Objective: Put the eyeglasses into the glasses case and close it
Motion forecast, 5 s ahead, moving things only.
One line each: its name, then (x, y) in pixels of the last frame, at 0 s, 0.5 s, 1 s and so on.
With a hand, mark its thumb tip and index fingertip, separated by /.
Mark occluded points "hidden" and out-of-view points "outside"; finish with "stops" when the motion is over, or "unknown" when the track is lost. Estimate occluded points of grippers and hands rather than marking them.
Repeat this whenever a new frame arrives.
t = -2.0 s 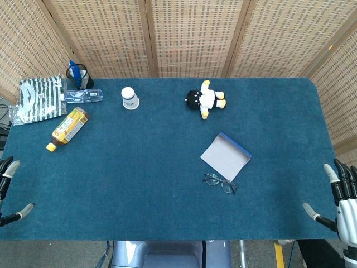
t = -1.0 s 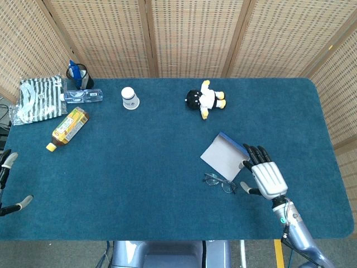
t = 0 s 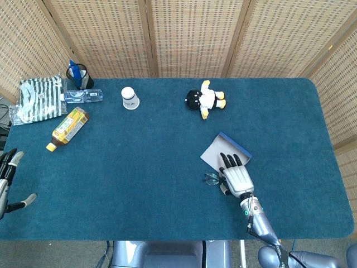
dark-framed eyeglasses: (220, 184) (220, 185) (218, 181) (215, 170) (219, 151) (222, 153) (227, 152) stops
right robot hand: (221, 184)/(220, 175) (220, 184)/(220, 177) (218, 181)/(218, 174) (215, 171)/(216, 164) (222, 156)/(220, 146) (224, 158)/(223, 148) (229, 157)/(229, 147) (231, 156)/(230, 141) (231, 157)/(228, 130) (214, 168)/(214, 150) (214, 173)/(214, 155)

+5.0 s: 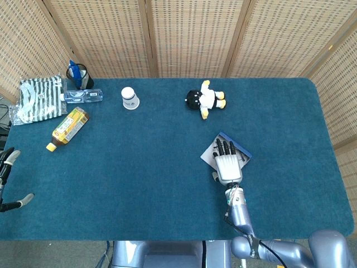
dark-framed eyeglasses: (229, 151) (229, 151) (230, 150) (231, 147) (232, 143) (232, 142) (231, 144) (229, 151) (221, 166) (218, 178) hidden
blue folding glasses case: (226, 156) (226, 156) (227, 155) (228, 150) (231, 145) (232, 143) (232, 144) (229, 151) (222, 167) (221, 176) (223, 175)
right robot hand: (214, 173)/(214, 155) (214, 173)/(215, 155) (217, 171)/(217, 155) (220, 167)/(220, 154) (224, 157)/(225, 145) (225, 154)/(225, 143) (225, 153)/(226, 143) (224, 159)/(224, 149) (221, 174)/(219, 164) (222, 183)/(218, 173) (224, 177)/(220, 168)

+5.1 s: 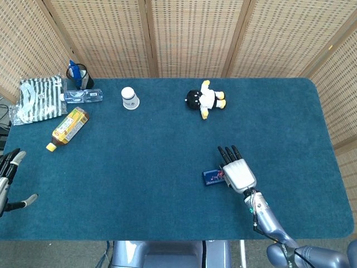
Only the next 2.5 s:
right robot hand: (225, 176)/(220, 166) (225, 173)/(220, 160) (224, 175)/(213, 148) (225, 186)/(212, 155) (225, 185)/(212, 158) (221, 179)/(214, 158)

